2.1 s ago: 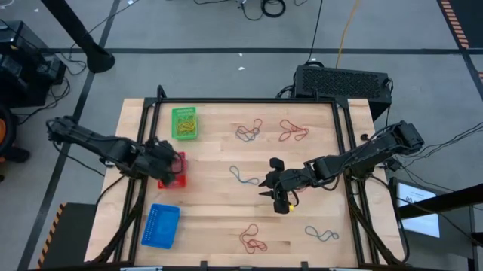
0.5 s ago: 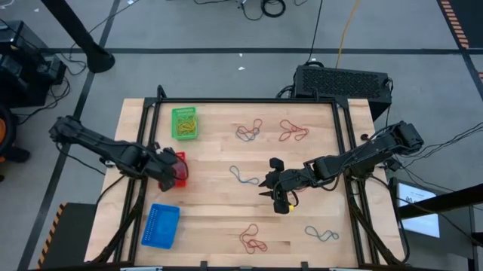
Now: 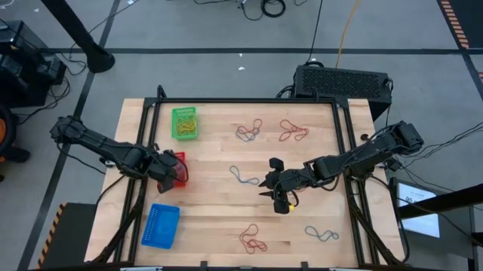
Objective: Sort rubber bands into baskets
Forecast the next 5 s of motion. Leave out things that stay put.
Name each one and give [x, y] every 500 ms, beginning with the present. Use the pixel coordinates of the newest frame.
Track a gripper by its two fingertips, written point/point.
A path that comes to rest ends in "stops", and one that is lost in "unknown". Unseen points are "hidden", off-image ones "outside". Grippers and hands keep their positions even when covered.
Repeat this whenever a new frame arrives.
gray rubber band: [244, 175] [244, 175] [244, 175] [244, 175] [244, 175] [241, 186] [241, 197] [244, 206] [240, 201] [236, 196] [197, 172]
robot's left gripper: [168, 166]/[170, 172] [168, 165]/[171, 174] [212, 173]/[212, 184] [216, 172]/[215, 183] [216, 173]/[216, 184] [217, 176]/[216, 187] [231, 189]/[229, 199] [239, 190]/[237, 200] [238, 195]/[237, 199] [233, 190]/[233, 190] [194, 167]/[194, 167]
robot's right gripper: [260, 194]/[259, 187] [260, 194]/[259, 187] [253, 185]/[253, 179] [247, 181]/[248, 176] [251, 182]/[252, 178] [248, 183]/[248, 183] [241, 192]/[241, 192] [241, 198]/[241, 197] [240, 197]/[240, 197] [242, 195]/[242, 191] [247, 195]/[247, 189]

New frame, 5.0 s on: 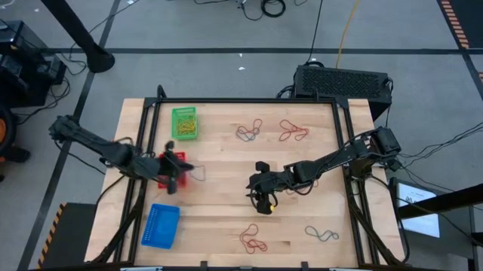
gray rubber band: [197, 172] [173, 169] [173, 170] [173, 171] [173, 171] hidden hidden hidden hidden hidden hidden
gray rubber band: [248, 135] [248, 135] [248, 135] [248, 135] [248, 135] [248, 135] [248, 135] [248, 135] hidden [237, 151] [237, 172]
robot's left gripper: [194, 167]/[194, 167] [167, 157]/[167, 157] [169, 164]/[169, 165] [167, 170]/[168, 172] [167, 169]/[170, 176] [198, 157]/[200, 165] [205, 155]/[207, 163] [210, 155]/[211, 163] [210, 160]/[211, 168] [215, 165]/[215, 173] [225, 176]/[224, 184]
robot's right gripper: [247, 195]/[247, 189] [247, 195]/[247, 189] [246, 189]/[246, 183] [246, 188]/[246, 182] [245, 176]/[246, 170] [251, 142]/[253, 137] [250, 141]/[250, 137] [249, 141]/[250, 138] [251, 137]/[251, 137] [242, 144]/[242, 144] [242, 174]/[242, 174]

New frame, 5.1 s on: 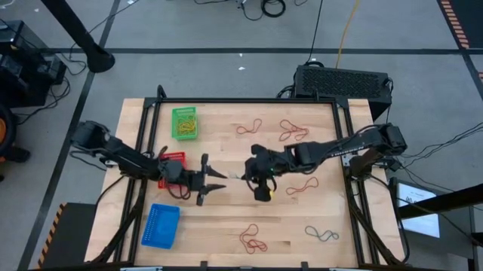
gray rubber band: [237, 177] [237, 184] [235, 184] [233, 182] [215, 172] [176, 169] hidden [174, 170] hidden [174, 170] [174, 170]
robot's left gripper: [227, 178]/[226, 186] [237, 184]/[236, 192] [243, 182]/[242, 189] [242, 185]/[242, 185] [212, 170]/[212, 170] [167, 167]/[167, 167] [168, 174]/[168, 175] [167, 170]/[170, 177] [194, 179]/[194, 188] [232, 215]/[229, 226] [256, 234]/[253, 244]
robot's right gripper: [243, 178]/[243, 178] [242, 187]/[242, 187] [242, 187]/[242, 187] [243, 188]/[243, 186] [255, 189]/[255, 183] [257, 193]/[256, 187] [260, 202]/[259, 196] [261, 204]/[260, 198] [262, 206]/[261, 200] [267, 223]/[267, 217] [269, 227]/[269, 220]

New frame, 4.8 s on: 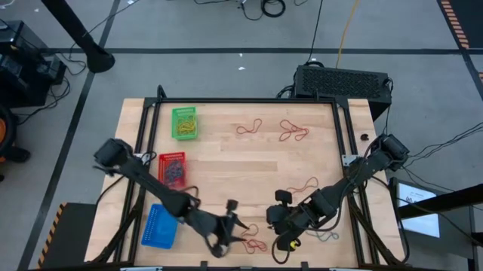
red rubber band: [254, 243] [254, 243] [254, 243] [251, 242] [226, 234] [187, 222] [173, 220] [165, 220] [161, 220] [162, 220] hidden
robot's left gripper: [249, 229]/[246, 240] [256, 234]/[254, 244] [253, 236]/[251, 245] [256, 243]/[256, 243] [232, 234]/[232, 234] [184, 218]/[184, 218] [155, 213]/[155, 213] [148, 214]/[148, 214] [152, 210]/[153, 213] [158, 202]/[160, 209] [209, 203]/[208, 210]
robot's right gripper: [269, 227]/[269, 220] [271, 230]/[272, 223] [270, 224]/[270, 217] [270, 224]/[270, 218] [270, 225]/[271, 218] [270, 225]/[270, 218] [269, 224]/[270, 217] [269, 224]/[270, 217] [269, 224]/[269, 217] [268, 220]/[269, 213] [280, 174]/[282, 170]

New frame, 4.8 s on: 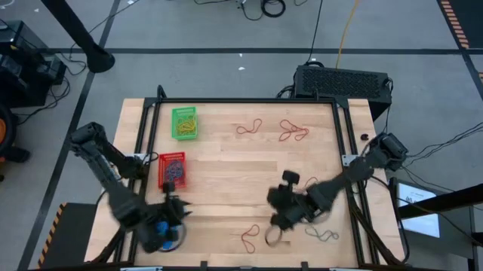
red rubber band: [294, 129] hidden [294, 129] [294, 129] [294, 129] [294, 129] [289, 137] [286, 143] [283, 148] stops
robot's left gripper: [191, 204]/[191, 211] [221, 201]/[220, 208] [214, 192]/[213, 200] [213, 195]/[211, 203] stops
robot's right gripper: [271, 196]/[272, 192] [283, 146]/[285, 143] [277, 123]/[279, 120] [278, 122]/[280, 119] [283, 133]/[285, 131] [285, 136]/[287, 134] [286, 144]/[286, 143] [268, 144]/[268, 144] [268, 144]/[268, 144] [282, 135]/[286, 129] [297, 135]/[303, 130]

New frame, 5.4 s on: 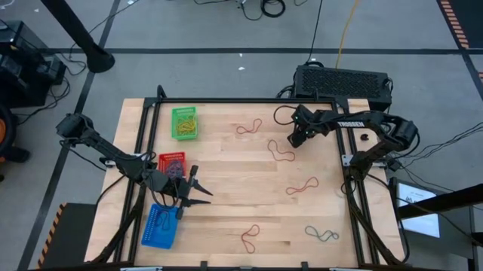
red rubber band: hidden hidden hidden [262, 172] [252, 191] [253, 193] [246, 194] [201, 194] [173, 181] [168, 189] [163, 215]
robot's left gripper: [213, 196]/[211, 203] [213, 196]/[211, 203] [213, 196]/[211, 203] [228, 189]/[227, 197] [247, 187]/[246, 206] [250, 186]/[251, 195] [246, 190]/[246, 190] [204, 190]/[204, 190] [175, 167]/[175, 167] [173, 176]/[173, 176] [166, 209]/[166, 209]
robot's right gripper: [303, 140]/[308, 136] [301, 140]/[301, 140] [289, 140]/[289, 140] [261, 168]/[261, 168] [252, 188]/[252, 188] [253, 190]/[253, 190] [252, 187]/[252, 184] [253, 189]/[253, 182] [255, 196]/[254, 188] [255, 196]/[254, 188] [257, 200]/[255, 192]

